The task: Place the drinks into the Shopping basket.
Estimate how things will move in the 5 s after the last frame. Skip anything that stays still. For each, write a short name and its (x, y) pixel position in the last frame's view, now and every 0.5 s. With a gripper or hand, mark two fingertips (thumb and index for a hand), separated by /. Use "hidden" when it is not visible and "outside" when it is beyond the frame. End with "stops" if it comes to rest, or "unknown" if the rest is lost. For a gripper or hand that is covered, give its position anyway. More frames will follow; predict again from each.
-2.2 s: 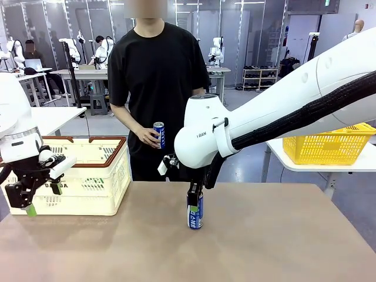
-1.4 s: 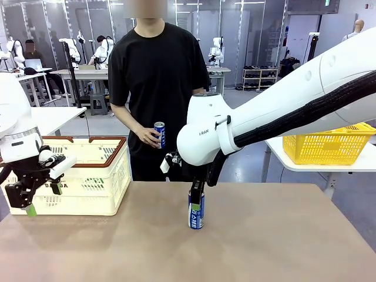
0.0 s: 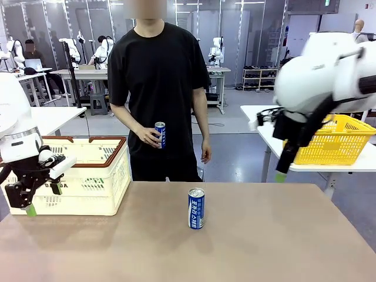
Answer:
robot's left gripper: (34, 214)/(58, 194) (34, 214)/(58, 194) (34, 214)/(58, 194) (68, 204)/(91, 184) (132, 185)/(149, 167) (167, 181)/(179, 164) (185, 183)/(198, 166) (187, 189)/(201, 173) (187, 189)/(200, 173) (189, 193)/(202, 177) (190, 201)/(203, 187)
robot's right gripper: (287, 165)/(279, 180) (320, 171)/(304, 183) stops

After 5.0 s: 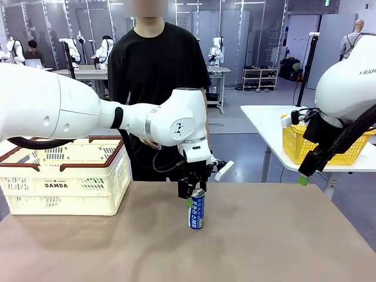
blue Pocari Sweat can: (196, 209) (196, 209) (196, 209) (196, 209) (193, 206) (182, 190) (155, 151) (133, 131) (133, 132) (122, 128) (101, 125)
robot's left gripper: (190, 201)/(203, 187) (190, 206)/(203, 192) (190, 206)/(202, 194) (194, 206)/(199, 200) (192, 207)/(200, 198) (181, 190)/(189, 183) (152, 148)/(160, 140) (129, 130)/(135, 122) (130, 131)/(136, 124) (127, 130)/(132, 122) (91, 122)/(94, 115)

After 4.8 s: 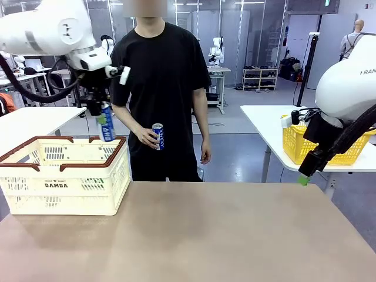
blue Pocari Sweat can: (105, 122) (95, 129) (85, 137) (81, 144) (81, 152) (82, 161) (83, 172) (85, 180) (86, 186) stops
blue Pocari Sweat can: (158, 137) (158, 137) (158, 137) (158, 137) (157, 138) (157, 138) (157, 139) (157, 138) (158, 138) (166, 138) (177, 137)
hand on the left: (157, 132)/(157, 136) (157, 132)/(157, 136) (157, 132)/(157, 136) (157, 132)/(157, 137) (156, 133)/(157, 137) (156, 133)/(157, 138) (156, 133)/(156, 138) (155, 133)/(156, 138) (157, 133)/(158, 137) (165, 132)/(167, 137) (176, 132)/(178, 137)
hand on the right: (201, 159)/(203, 164) (201, 159)/(204, 164) (201, 159)/(204, 164) (201, 159)/(204, 164) (201, 159)/(203, 164) (200, 159)/(203, 164) (200, 159)/(203, 164) (199, 158)/(202, 163) (200, 157)/(202, 162) (205, 157)/(207, 162) (212, 157)/(215, 163)
robot's left gripper: (106, 122)/(110, 115) (83, 127)/(86, 121) (81, 135)/(87, 128) (76, 148)/(83, 141) (78, 147)/(84, 141) (76, 161)/(83, 155) (78, 171)/(85, 165) (79, 178)/(86, 172) (79, 182)/(87, 176) (79, 182)/(89, 175) (77, 175)/(89, 166)

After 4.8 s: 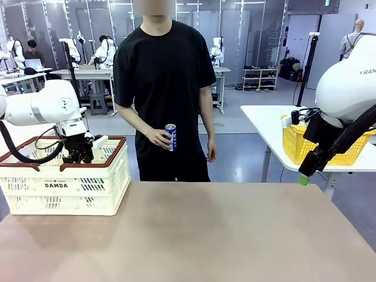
blue Pocari Sweat can: (171, 137) (185, 137) (190, 143) (190, 152) (190, 161) (184, 202) (184, 214) stops
hand on the left: (170, 132)/(172, 137) (185, 132)/(186, 137) (189, 138)/(191, 144) (189, 146)/(189, 152) (189, 155)/(188, 161) (182, 192)/(178, 203) (184, 197)/(181, 210) (195, 170)/(194, 174) (182, 177)/(178, 180) (159, 173)/(156, 176) outside
hand on the right: (208, 157)/(210, 162) (219, 158)/(222, 163) (223, 159)/(226, 164) (223, 160)/(225, 164) (222, 160)/(225, 164) (219, 153)/(221, 157) (221, 151)/(222, 155) (227, 154)/(229, 157) (229, 156)/(231, 160) (228, 160)/(230, 164) (214, 161)/(216, 166)
robot's left gripper: (79, 179)/(90, 170) (74, 167)/(87, 157) (68, 154)/(81, 143) (69, 156)/(82, 145) (69, 155)/(82, 145) (52, 139)/(68, 128) (19, 181)/(43, 166) (13, 211)/(41, 192) (13, 211)/(41, 193) (29, 205)/(56, 187) (101, 181)/(124, 166)

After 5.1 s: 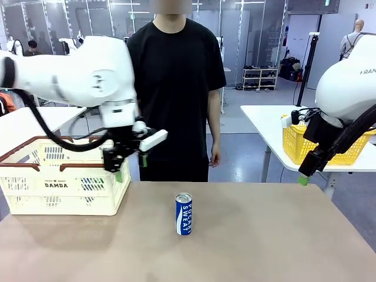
blue Pocari Sweat can: (184, 214) (184, 214) (184, 214) (184, 214) (184, 214) (184, 214) (184, 214) (184, 214) (184, 214) (184, 214) (181, 202)
hand on the right: (211, 162)/(213, 166) (204, 163)/(207, 168) (197, 158)/(199, 163) (196, 157)/(198, 162) (195, 158)/(197, 163) outside outside outside outside outside outside
robot's left gripper: (116, 179)/(138, 164) (161, 183)/(180, 170) (167, 186)/(185, 172) (167, 186)/(185, 172) (171, 189)/(190, 177) (175, 192)/(193, 181) (177, 199)/(194, 188) (177, 209)/(194, 198) (178, 211)/(193, 202) (183, 210)/(190, 206) (183, 210)/(193, 204)

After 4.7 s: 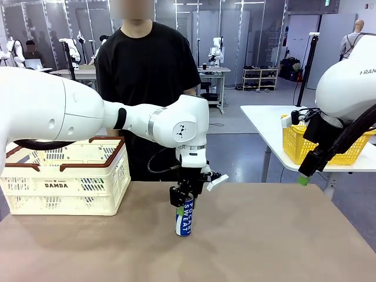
blue Pocari Sweat can: (184, 214) (179, 193) (174, 172) (170, 155) (169, 155) (149, 139) (96, 126) (55, 130) (37, 135) (37, 136) (38, 142)
robot's left gripper: (185, 210)/(189, 207) (182, 201)/(193, 194) (170, 158)/(182, 152) (166, 152)/(178, 146) (167, 152)/(179, 146) (147, 135)/(158, 128) (90, 126)/(98, 117) (49, 132)/(54, 122) (35, 136)/(39, 127) (37, 137)/(41, 128) (40, 142)/(44, 133)

